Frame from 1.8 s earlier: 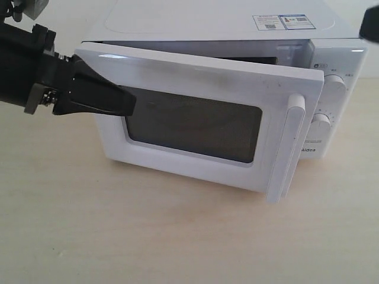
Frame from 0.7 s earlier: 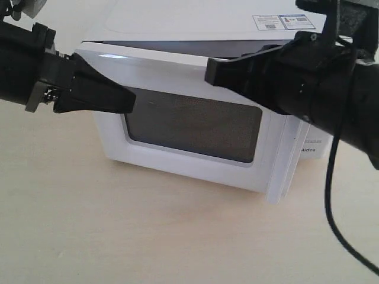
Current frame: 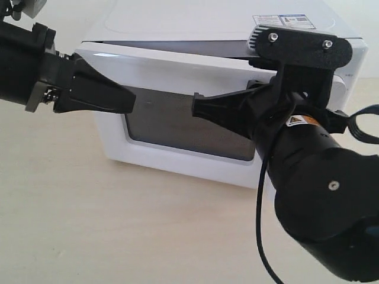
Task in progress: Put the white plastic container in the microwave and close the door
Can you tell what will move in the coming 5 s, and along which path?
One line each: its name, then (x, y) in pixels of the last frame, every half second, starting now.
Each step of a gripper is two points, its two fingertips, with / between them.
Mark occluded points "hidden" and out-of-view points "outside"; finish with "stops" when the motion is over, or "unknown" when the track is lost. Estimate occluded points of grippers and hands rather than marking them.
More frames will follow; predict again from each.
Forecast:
white microwave door: (196, 119) (196, 112) (194, 106) (193, 102) stops
robot's left gripper: (136, 106)/(137, 106) (136, 107)/(138, 107) (136, 106)/(137, 106) (135, 103)/(137, 103) (138, 115)/(139, 115) (78, 93)/(78, 94) (23, 204)/(23, 207) outside outside outside outside
robot's right gripper: (251, 87)/(251, 87) (273, 80)/(273, 80) (266, 58)/(266, 58) (260, 69)/(260, 69) (294, 39)/(294, 39) (299, 37)/(299, 37) stops

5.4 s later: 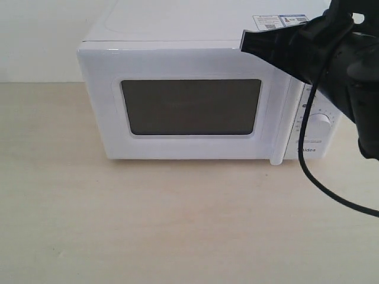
robot's right gripper: (298, 38)/(299, 38) (298, 38)/(299, 38) (299, 37)/(299, 37) (299, 37)/(299, 37) (299, 37)/(299, 37) (299, 37)/(299, 37) (299, 37)/(299, 37) (343, 28)/(343, 28) outside outside outside

